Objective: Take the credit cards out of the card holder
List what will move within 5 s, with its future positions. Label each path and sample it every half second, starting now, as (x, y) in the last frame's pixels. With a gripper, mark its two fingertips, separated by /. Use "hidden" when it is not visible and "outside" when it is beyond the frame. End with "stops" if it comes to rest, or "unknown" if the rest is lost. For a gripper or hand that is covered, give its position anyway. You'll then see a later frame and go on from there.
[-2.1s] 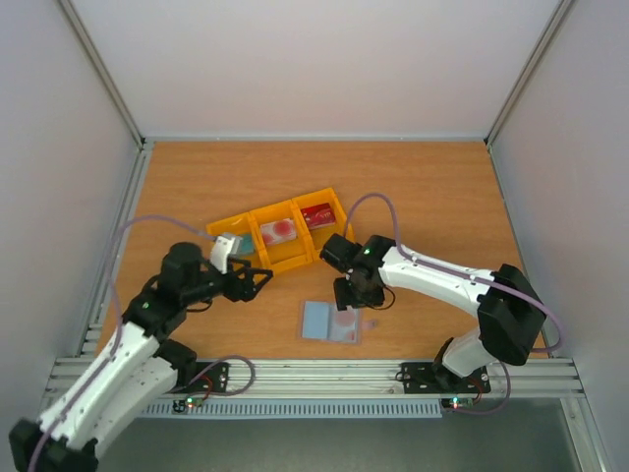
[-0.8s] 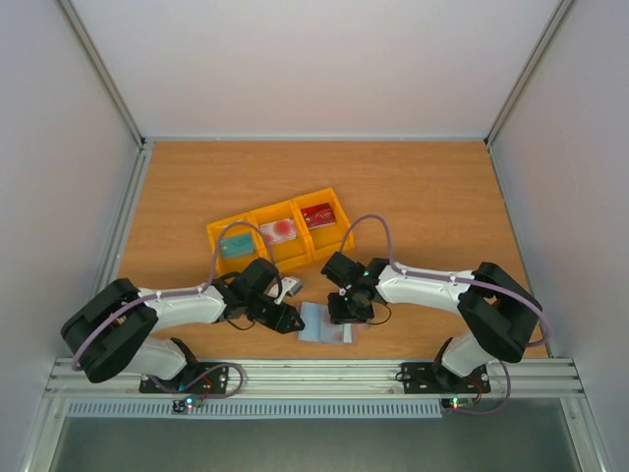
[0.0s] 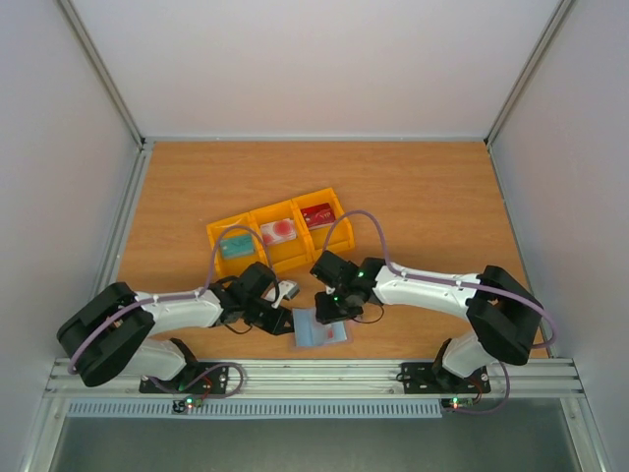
blue and pink card holder: (320, 327) (318, 329) (314, 332) (310, 334) (308, 334) (329, 306) (330, 278) (326, 257) (326, 266) (326, 272) (324, 276)
white card with red circles: (328, 327) hidden hidden (318, 331) (314, 331) (336, 304) (340, 277) (337, 257) (335, 268) (339, 271) (338, 276)
robot's left gripper: (297, 328)/(297, 328) (297, 328)/(297, 328) (297, 328)/(297, 328) (297, 329)/(297, 329) (296, 329)/(296, 329) (298, 309)/(310, 326) (300, 257)/(310, 276) (314, 253)/(324, 273) (318, 268)/(318, 269) (316, 279)/(316, 280) (315, 284)/(315, 286)
robot's right gripper: (318, 321)/(329, 313) (314, 326)/(326, 317) (317, 326)/(320, 323) (314, 326)/(317, 324) (305, 324)/(306, 324) (333, 302)/(334, 301) (359, 260)/(360, 259) (336, 253)/(337, 251) (335, 274)/(339, 263) (359, 274)/(364, 260) (361, 280)/(381, 234)

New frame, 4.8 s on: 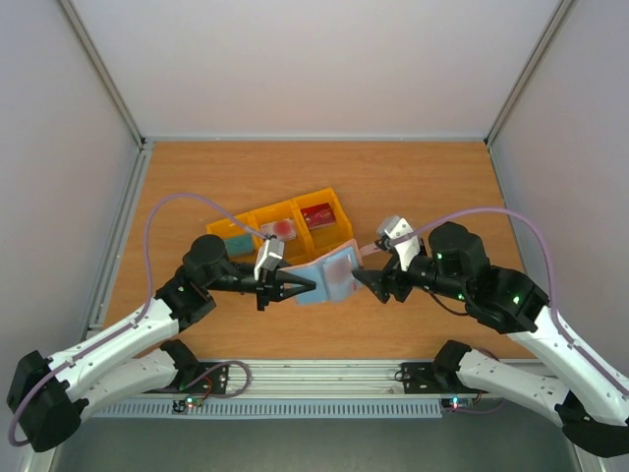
blue and pink card holder: (324, 274) (324, 280) (323, 283) (322, 283) (322, 282) (321, 282) (323, 267) (366, 246) (347, 257) (324, 270) (317, 273)
white card with red circles: (338, 273) (337, 281) (337, 286) (336, 289) (335, 287) (335, 289) (340, 271) (372, 245) (354, 259) (332, 275) (326, 280)
robot's left gripper: (315, 283)/(315, 284) (314, 286)/(314, 288) (311, 289)/(311, 291) (311, 289)/(311, 291) (312, 289)/(311, 291) (312, 288)/(311, 290) (311, 263)/(313, 278) (310, 270)/(312, 284) (314, 279)/(313, 294) (313, 279)/(312, 297) (311, 272)/(309, 290)
robot's right gripper: (357, 277)/(375, 238) (358, 281)/(374, 234) (352, 275)/(354, 253) (355, 289)/(354, 266) (355, 283)/(357, 261) (348, 286)/(348, 262) (342, 269)/(342, 266) (379, 248)/(382, 246) (328, 268)/(329, 265) (328, 276)/(328, 272) (330, 282)/(329, 278)

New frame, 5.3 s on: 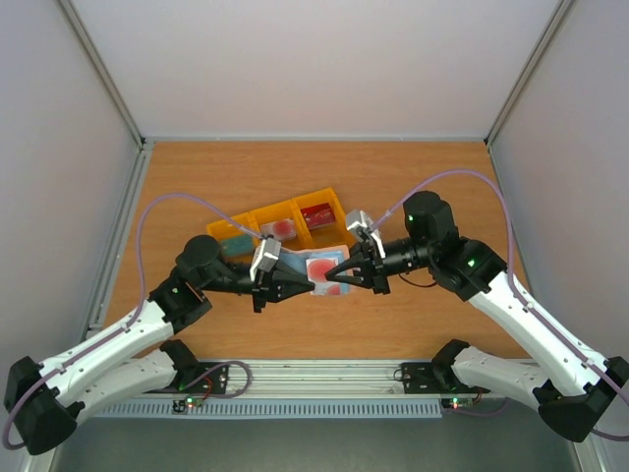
blue and pink card holder: (314, 269) (311, 267) (308, 265) (308, 267) (309, 269) (309, 272) (312, 272) (315, 270) (317, 269) (347, 302) (358, 314)
white card with red circles: (323, 276) (319, 273) (314, 269) (314, 273) (315, 275) (317, 277) (316, 277) (315, 277) (305, 273) (289, 271) (289, 283)
robot's left gripper: (313, 284)/(313, 284) (309, 281)/(309, 281) (304, 280)/(304, 280) (305, 277)/(304, 280) (304, 275)/(303, 279) (301, 275)/(301, 275) (299, 275)/(299, 275) (305, 273)/(303, 285) (296, 279)/(296, 279) (280, 277)/(280, 277) (280, 288)/(280, 288)
robot's right gripper: (327, 276)/(326, 272) (330, 280)/(329, 275) (331, 278)/(331, 275) (332, 282)/(332, 278) (334, 283)/(333, 280) (335, 285)/(335, 282) (338, 286)/(338, 282) (337, 287)/(337, 283) (343, 280)/(344, 277) (357, 311)/(359, 310) (377, 291)/(410, 289)

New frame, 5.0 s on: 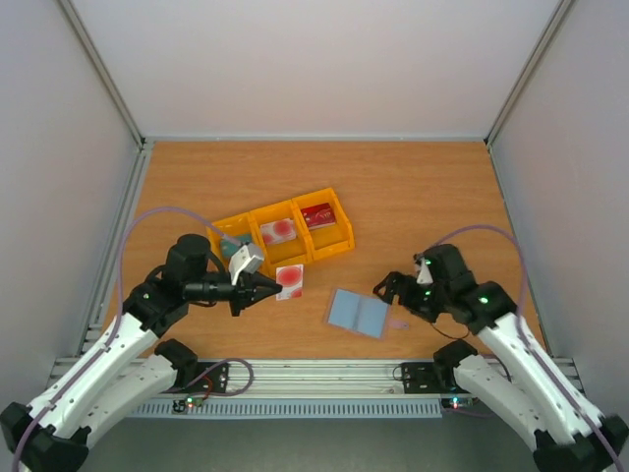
white card with red circles: (289, 282) (286, 305) (284, 310) (292, 266) (283, 233) stops
robot's left gripper: (280, 287)/(280, 287) (275, 309)/(275, 309) (275, 314)/(275, 314) (259, 265)/(276, 298) (172, 248)/(210, 243) (167, 246)/(204, 241) (171, 245)/(208, 241) (173, 245)/(210, 241) (184, 246)/(221, 242) (174, 192)/(215, 201) (187, 217)/(223, 223)
robot's right gripper: (374, 298)/(406, 297) (306, 298)/(310, 264) (298, 309)/(296, 294) (305, 263)/(306, 262) (285, 230)/(286, 230) (275, 227)/(276, 227) (273, 228)/(286, 226) (264, 200)/(289, 191) (424, 168)/(468, 167) (430, 221)/(468, 218) (420, 225)/(456, 220)

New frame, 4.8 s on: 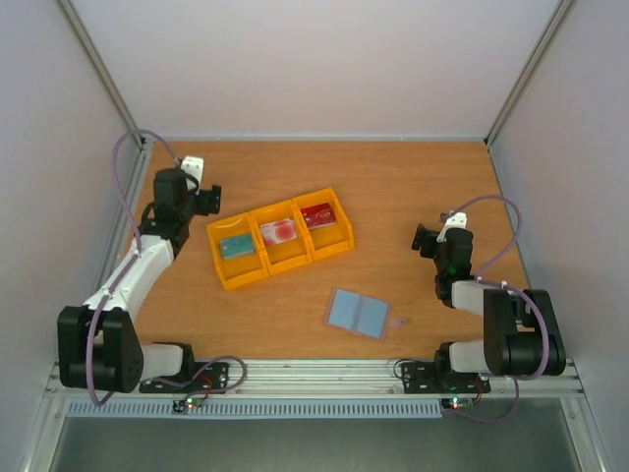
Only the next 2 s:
robot's left gripper: (178, 181)/(217, 187) (191, 217)/(226, 220) (192, 218)/(227, 223) (192, 216)/(227, 220) (192, 212)/(227, 215)
robot's right gripper: (421, 231)/(457, 225) (411, 233)/(446, 224) (407, 219)/(441, 208) (408, 222)/(442, 211) (410, 223)/(444, 213)

